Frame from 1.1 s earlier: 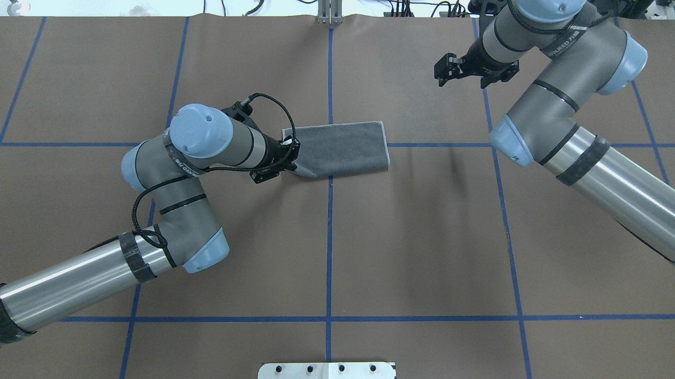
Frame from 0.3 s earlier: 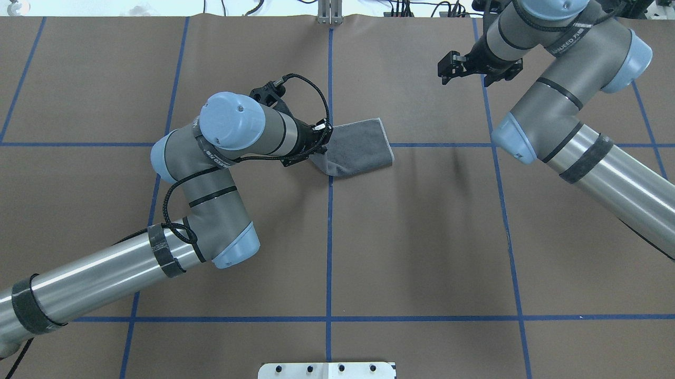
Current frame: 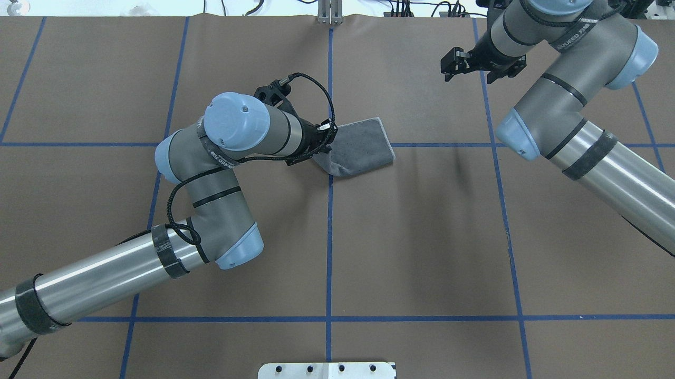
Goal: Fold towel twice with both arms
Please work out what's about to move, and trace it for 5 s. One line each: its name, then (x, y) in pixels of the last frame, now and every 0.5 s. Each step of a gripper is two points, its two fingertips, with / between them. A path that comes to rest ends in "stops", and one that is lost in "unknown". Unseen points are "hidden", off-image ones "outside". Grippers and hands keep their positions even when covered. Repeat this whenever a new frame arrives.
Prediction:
grey and pink towel: (353, 148) (348, 147) (323, 156) (305, 163) (314, 163) (322, 163) stops
robot's left gripper: (330, 148)/(330, 148) (311, 150)/(311, 150) (267, 168)/(267, 168) (261, 171)/(261, 171) (299, 159)/(300, 159) (339, 159)/(340, 159) (353, 163)/(354, 162) (348, 163)/(370, 156) (334, 147)/(372, 135) (248, 123)/(289, 124) (111, 94)/(150, 108)
robot's right gripper: (448, 78)/(486, 80) (449, 77)/(487, 79) (448, 77)/(486, 79) (447, 76)/(486, 78) (446, 75)/(485, 77) (448, 75)/(486, 77) (449, 75)/(488, 77) (448, 74)/(487, 77) (455, 71)/(494, 73) (506, 65)/(546, 61) (592, 71)/(632, 60)

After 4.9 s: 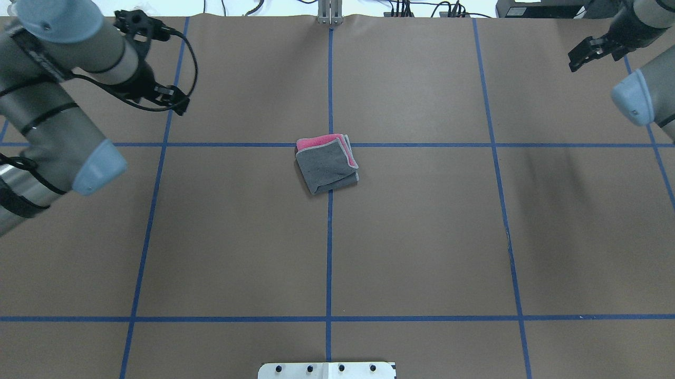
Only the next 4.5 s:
robot's left gripper: (143, 101)/(182, 112) (4, 86)/(42, 103) outside outside outside outside outside outside stops
robot's right gripper: (573, 68)/(613, 58) (666, 90)/outside outside outside stops

